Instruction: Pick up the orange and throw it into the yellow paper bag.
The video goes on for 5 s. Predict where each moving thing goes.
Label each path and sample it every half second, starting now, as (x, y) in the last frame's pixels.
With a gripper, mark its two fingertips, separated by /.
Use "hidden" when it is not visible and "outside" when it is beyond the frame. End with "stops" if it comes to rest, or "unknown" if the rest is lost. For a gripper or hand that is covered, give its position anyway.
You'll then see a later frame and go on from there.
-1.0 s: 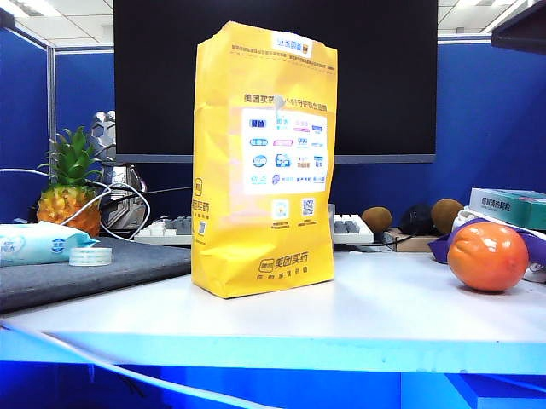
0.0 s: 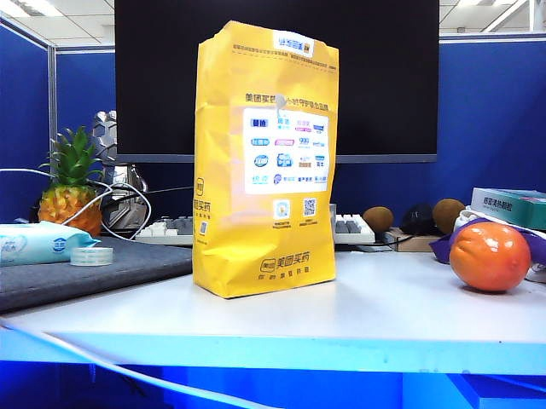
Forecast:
orange: (488, 256) (488, 256) (488, 256) (488, 256) (487, 255) (479, 233) hidden hidden (291, 9) hidden hidden
robot's left gripper: outside (151, 16)/outside outside outside outside outside outside outside outside outside outside
robot's right gripper: outside (451, 89)/(521, 80) (463, 150)/(523, 142) (464, 212)/(521, 208) (463, 263)/(518, 257) (468, 251)/(504, 246) (403, 21)/(433, 32) outside (267, 10)/(290, 38) outside outside

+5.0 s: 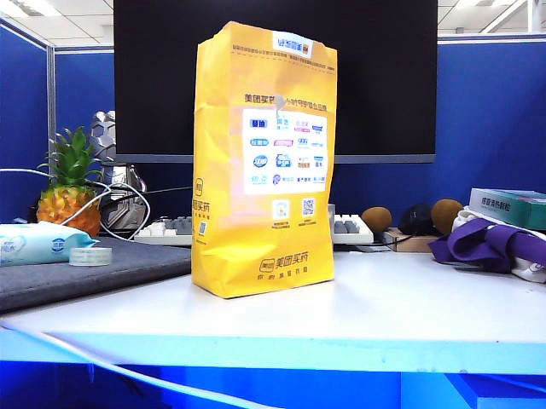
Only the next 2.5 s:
robot's right gripper: outside (429, 39)/(485, 66) (444, 73)/(504, 94) (472, 57)/(534, 81) (534, 27)/outside outside

